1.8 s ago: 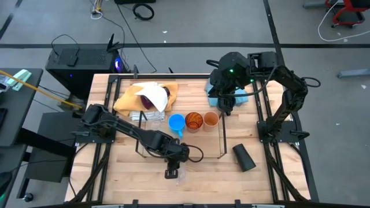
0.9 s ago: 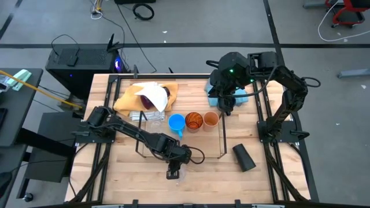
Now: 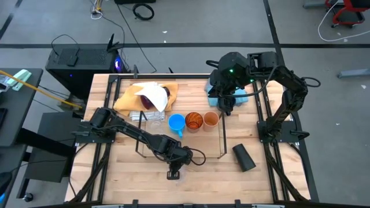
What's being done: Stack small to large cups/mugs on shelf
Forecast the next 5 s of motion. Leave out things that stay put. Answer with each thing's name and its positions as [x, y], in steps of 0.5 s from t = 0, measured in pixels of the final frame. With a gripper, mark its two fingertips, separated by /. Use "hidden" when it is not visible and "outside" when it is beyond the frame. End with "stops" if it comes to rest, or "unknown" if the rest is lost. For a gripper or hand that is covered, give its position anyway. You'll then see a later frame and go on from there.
clear plastic cup: [179, 173] [180, 173] [173, 161] [177, 161] [173, 153] [194, 156] [194, 157] [193, 152] [177, 147] [165, 141] [159, 141]
robot's left gripper: [180, 166]/[180, 166] [181, 165]/[181, 166] [172, 154]/[172, 155] [177, 152]/[177, 152] [174, 143]/[174, 144] [192, 144]/[192, 145] [192, 148]/[192, 148] [191, 141]/[191, 141] [172, 138]/[172, 138] [161, 133]/[161, 133] [155, 132]/[155, 133]
robot's right gripper: [208, 98]/[208, 95] [208, 98]/[208, 95] [210, 96]/[210, 93] [213, 94]/[213, 91] stops

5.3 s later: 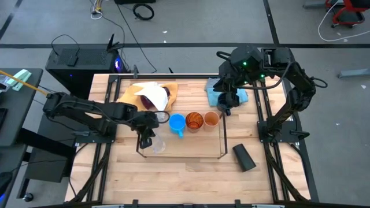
robot's left gripper: [155, 136]/[155, 136] [157, 133]/[157, 134] [157, 134]/[157, 135] [157, 135]/[157, 136] [158, 136]/[158, 136] [159, 139]/[159, 139] [159, 138]/[159, 141] [157, 138]/[157, 143] [158, 133]/[157, 139] [178, 125]/[177, 130] [182, 123]/[182, 129]
robot's right gripper: [213, 91]/[213, 88] [213, 91]/[213, 88] [213, 91]/[213, 88] [213, 91]/[213, 88] [213, 91]/[213, 88] [213, 91]/[213, 88] [213, 91]/[213, 88] [213, 91]/[213, 88] [213, 92]/[214, 89] [220, 99]/[220, 96] [236, 124]/[236, 121]

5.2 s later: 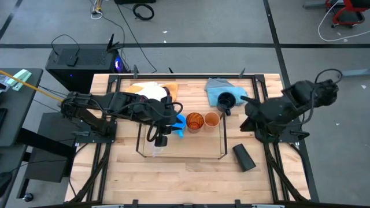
dark navy mug: [226, 102] [226, 102] [226, 102] [226, 102] [226, 102] [226, 102] [226, 102] [226, 101] [225, 98] [225, 90] [216, 103]
robot's left gripper: [183, 123]/[182, 129] [183, 116]/[184, 121] stops
robot's right gripper: [240, 131]/[240, 128] [238, 134]/[238, 131] [237, 129]/[237, 126] [232, 97]/[233, 95] [229, 97]/[231, 95] [229, 97]/[232, 94] [229, 97]/[233, 94] [227, 97]/[230, 95] [229, 93]/[230, 93] [233, 83]/[234, 83] [220, 90]/[220, 90]

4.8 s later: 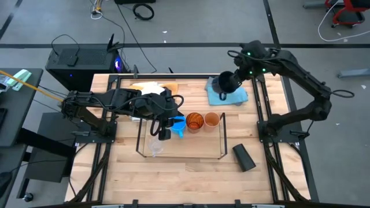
dark navy mug: [224, 84] [204, 130] [181, 142] [178, 143] [178, 144] stops
robot's left gripper: [184, 116]/[184, 120] [180, 116]/[180, 120] [165, 99]/[165, 103] [156, 98]/[157, 102] stops
robot's right gripper: [229, 78]/[230, 78] [211, 121]/[211, 120] [181, 133]/[181, 132] [179, 133]/[179, 132] [179, 137]/[179, 136] [177, 138]/[178, 138] [177, 137]/[178, 136] [178, 137]/[178, 137] stops

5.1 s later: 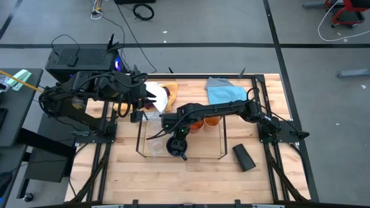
tall black tumbler: [244, 158] [244, 158] [244, 158] [244, 158] [244, 158] [244, 158] [244, 158] [244, 158] [243, 158] [240, 158] [236, 158]
robot's left gripper: [156, 97]/[156, 101] [156, 97]/[156, 101] [156, 97]/[157, 101] [156, 97]/[157, 101] [161, 99]/[162, 103] [164, 95]/[165, 99] [167, 91]/[168, 95] stops
robot's right gripper: [177, 140]/[178, 138] [176, 137]/[177, 135] [176, 135]/[176, 133] [180, 131]/[180, 129] [201, 129]/[201, 126] [237, 159]/[237, 156] [252, 179]/[251, 173] [256, 175]/[254, 164] [254, 171]/[253, 162] [250, 172]/[250, 163] [253, 181]/[254, 172]

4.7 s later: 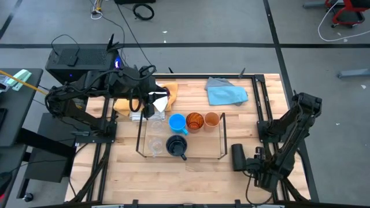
tall black tumbler: [239, 158] [234, 158] [230, 157] [231, 158] [235, 158] [238, 157] [240, 154] [243, 152] [248, 157] [255, 164] [255, 164]
robot's right gripper: [252, 173]/[253, 165] [247, 187]/[248, 179] [236, 185]/[237, 179] [231, 175]/[233, 169] [232, 176]/[233, 169] [240, 177]/[241, 171] [242, 170]/[243, 164] [242, 170]/[243, 165] [260, 157]/[263, 153] [264, 159]/[267, 156] [266, 160]/[271, 156]

